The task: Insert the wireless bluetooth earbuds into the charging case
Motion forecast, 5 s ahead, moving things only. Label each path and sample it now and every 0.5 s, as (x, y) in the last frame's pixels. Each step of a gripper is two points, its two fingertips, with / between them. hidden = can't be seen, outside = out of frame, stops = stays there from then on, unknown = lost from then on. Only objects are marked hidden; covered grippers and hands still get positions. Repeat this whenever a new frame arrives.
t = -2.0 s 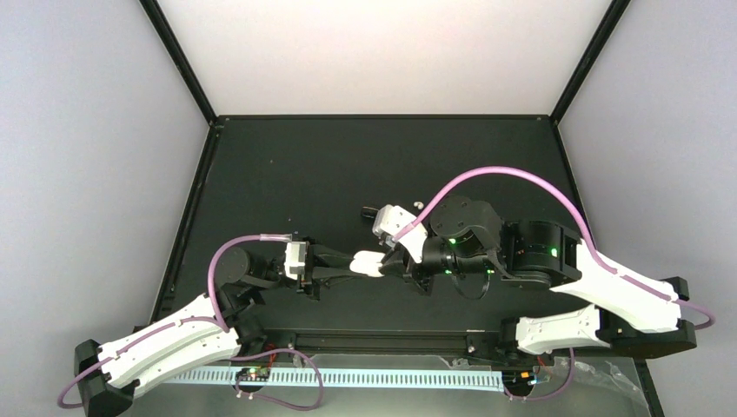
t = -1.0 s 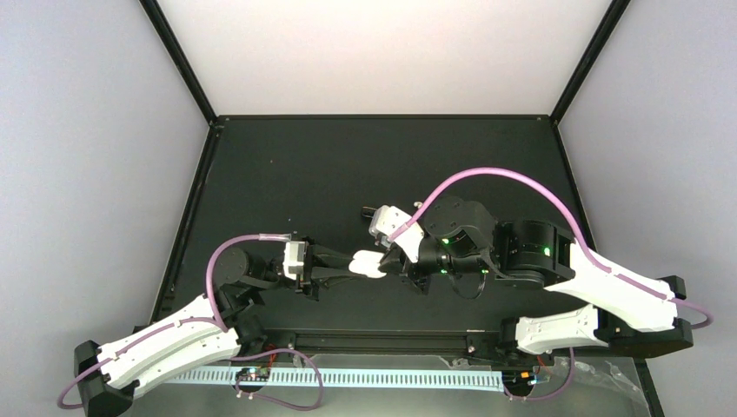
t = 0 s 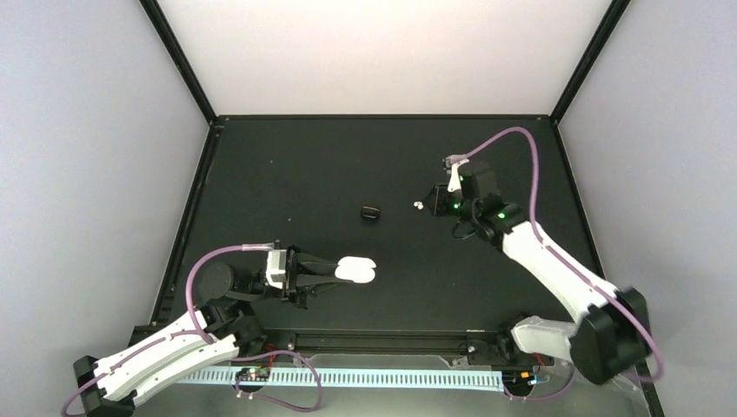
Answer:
white earbud: (418, 205) (418, 205) (418, 205) (418, 205) (417, 208) (415, 211) (414, 206) (418, 207) (419, 232) (395, 245) (371, 259)
right gripper: (424, 198)/(431, 214) (417, 192)/(433, 209) (418, 197)/(434, 210) (417, 200)/(432, 214) (415, 203)/(431, 217) (413, 207)/(428, 220) (413, 204)/(424, 214) (421, 203)/(422, 210) (423, 226)/(424, 232) (397, 241)/(398, 246) (371, 255)/(372, 261)

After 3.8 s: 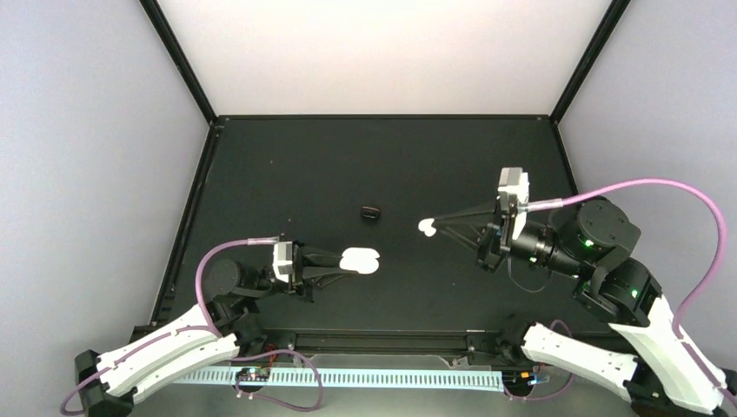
white earbud: (427, 227) (403, 241) (379, 254) (355, 268) (355, 267) (354, 265) hidden (359, 262) (359, 263) stops
right gripper: (432, 221)/(433, 227) (406, 236)/(407, 241) (380, 250)/(381, 256) (354, 265)/(355, 270) (353, 264)/(355, 269) (352, 263)/(353, 269) (351, 265)/(352, 271) (364, 261)/(365, 266) (373, 257)/(374, 262) (376, 258)/(377, 262) (378, 256)/(380, 260)

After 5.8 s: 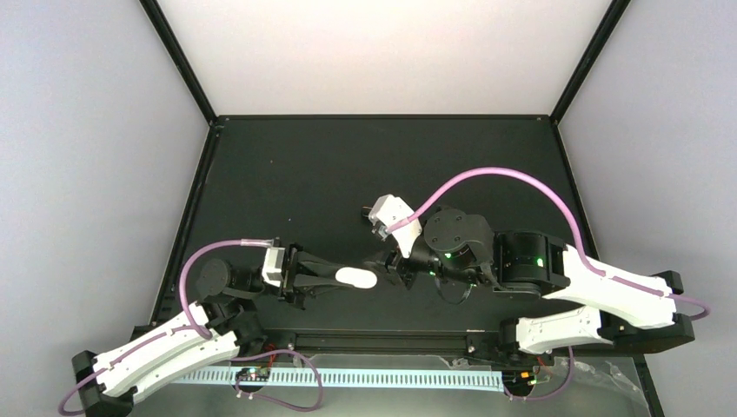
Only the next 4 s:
white charging case: (356, 278) (359, 274) (360, 262) (362, 257) (367, 259) (365, 246) (357, 241) (348, 237) (338, 233)
left gripper: (347, 268)/(346, 285) (350, 265)/(349, 281) (351, 254)/(352, 269) (353, 250)/(356, 265) (358, 251)/(360, 265) (356, 239)/(361, 251) (344, 232)/(351, 244) (329, 225)/(339, 239) (315, 218)/(326, 234)
right gripper: (363, 260)/(364, 265) (362, 260)/(363, 265) (371, 244)/(372, 250) (378, 231)/(379, 237) (373, 235)/(375, 241) (391, 220)/(395, 230) (403, 223)/(409, 236) (414, 229)/(421, 245) (425, 235)/(434, 254)

